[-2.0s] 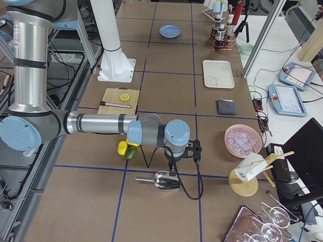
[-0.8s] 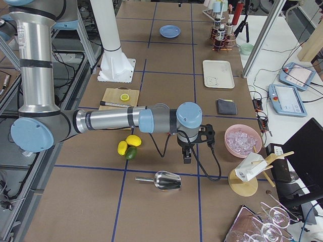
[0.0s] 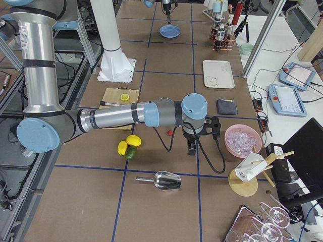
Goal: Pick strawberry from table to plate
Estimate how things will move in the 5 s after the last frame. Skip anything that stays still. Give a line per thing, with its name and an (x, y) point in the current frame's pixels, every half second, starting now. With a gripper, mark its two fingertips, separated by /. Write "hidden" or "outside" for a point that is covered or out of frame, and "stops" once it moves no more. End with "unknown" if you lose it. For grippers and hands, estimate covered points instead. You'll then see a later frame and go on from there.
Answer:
blue plate: (170, 31) (170, 31) (170, 31) (170, 30) (179, 28) (190, 31) (183, 47) (176, 63) (173, 69) stops
robot's left gripper: (169, 21)/(170, 25) (170, 25)/(170, 28) (170, 27)/(170, 28) (169, 27)/(169, 27) (175, 21)/(175, 21) (188, 27)/(188, 28) (179, 47)/(179, 47) (171, 59)/(171, 60) (169, 61)/(170, 62) (175, 49)/(178, 52) (179, 44)/(182, 48)
robot's right gripper: (191, 133)/(191, 151) (191, 132)/(191, 150) (191, 132)/(191, 150) (191, 130)/(192, 148) (191, 129)/(191, 147) (189, 124)/(190, 141) (186, 120)/(186, 134) (182, 117)/(182, 131) (180, 117)/(180, 131) (178, 118)/(178, 131) (172, 124)/(172, 136)

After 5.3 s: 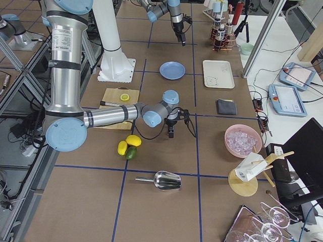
small red strawberry: (170, 133) (174, 122) (178, 111) (182, 100) (181, 85) (178, 70) (176, 70) stops
robot's left gripper: (180, 43)/(184, 47) (180, 42)/(184, 46) (181, 42)/(185, 45) (189, 33)/(192, 37) (193, 24)/(194, 30) (197, 13)/(196, 20) (199, 8)/(198, 15) (199, 7)/(198, 14) (199, 7)/(198, 14) (197, 3)/(195, 9) outside/(189, 1)
robot's right gripper: (171, 126)/(171, 138) (171, 128)/(171, 136) (172, 127)/(172, 131) (182, 99)/(182, 103) (182, 73)/(182, 76) (179, 67)/(179, 70) (175, 69)/(175, 71) (174, 68)/(174, 72) (178, 63)/(178, 71) (194, 65)/(195, 74) (196, 93)/(201, 105)

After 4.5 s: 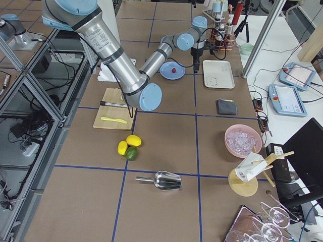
robot's left gripper: (197, 3)/(195, 9) outside/(189, 1) outside/(181, 0) outside/(177, 1) outside outside stops
robot's right gripper: (194, 64)/(195, 73) (196, 93)/(201, 104) (183, 129)/(189, 145) (175, 142)/(179, 160) (176, 151)/(180, 169) (176, 153)/(179, 172) stops

